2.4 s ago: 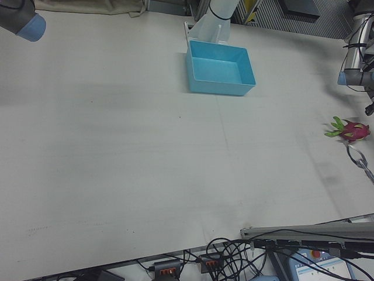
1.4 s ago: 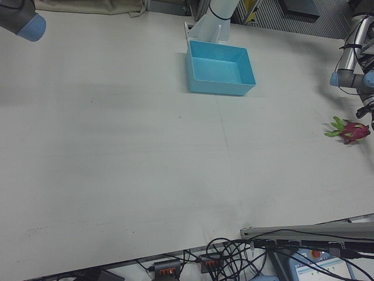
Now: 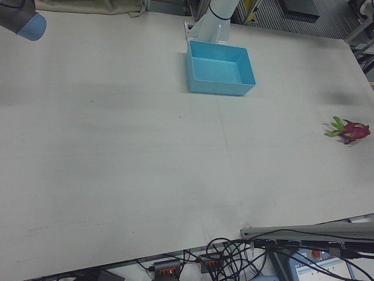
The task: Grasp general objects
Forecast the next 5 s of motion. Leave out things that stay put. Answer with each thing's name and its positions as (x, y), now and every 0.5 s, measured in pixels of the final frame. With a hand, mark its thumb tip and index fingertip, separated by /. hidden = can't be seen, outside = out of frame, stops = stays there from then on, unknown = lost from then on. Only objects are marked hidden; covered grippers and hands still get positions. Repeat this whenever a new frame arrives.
white five-fingered robot hand: outside outside (369, 100)/(373, 128) (362, 103)/(372, 132) (353, 108)/(369, 138) (346, 110)/(365, 140) (343, 111)/(359, 141) (340, 113)/(357, 144) (337, 114)/(355, 146) (338, 116)/(355, 148) (340, 118)/(354, 146)

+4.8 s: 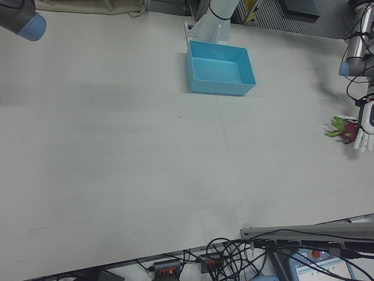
dragon fruit: (350, 131) (351, 130) (352, 129) (354, 125) (355, 120) (355, 114) (355, 107) (348, 100) (330, 92) (316, 80) (307, 63)
white five-fingered robot hand: (338, 117)/(355, 148) (341, 120)/(353, 143) (344, 123)/(351, 138) (351, 122)/(354, 134) (358, 120)/(357, 130) (362, 115)/(355, 123) (365, 109)/(352, 115) (359, 103)/(344, 107) (338, 94)/(325, 98) (322, 83)/(309, 86) (312, 67)/(299, 69)

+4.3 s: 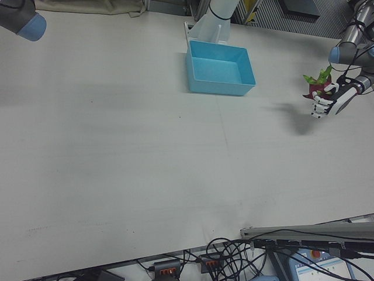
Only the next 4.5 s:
dragon fruit: (320, 87) (310, 70) (301, 54) (280, 47) (260, 39) (249, 35) (243, 33) (230, 43) (216, 54) (208, 60)
white five-fingered robot hand: (325, 90)/(314, 93) (316, 74)/(303, 76) (306, 58)/(292, 60) (284, 50)/(271, 54) (261, 43)/(250, 48) (250, 39)/(239, 44) (242, 38)/(231, 42) (247, 32)/(224, 48) (251, 25)/(217, 55) (254, 22)/(213, 59)

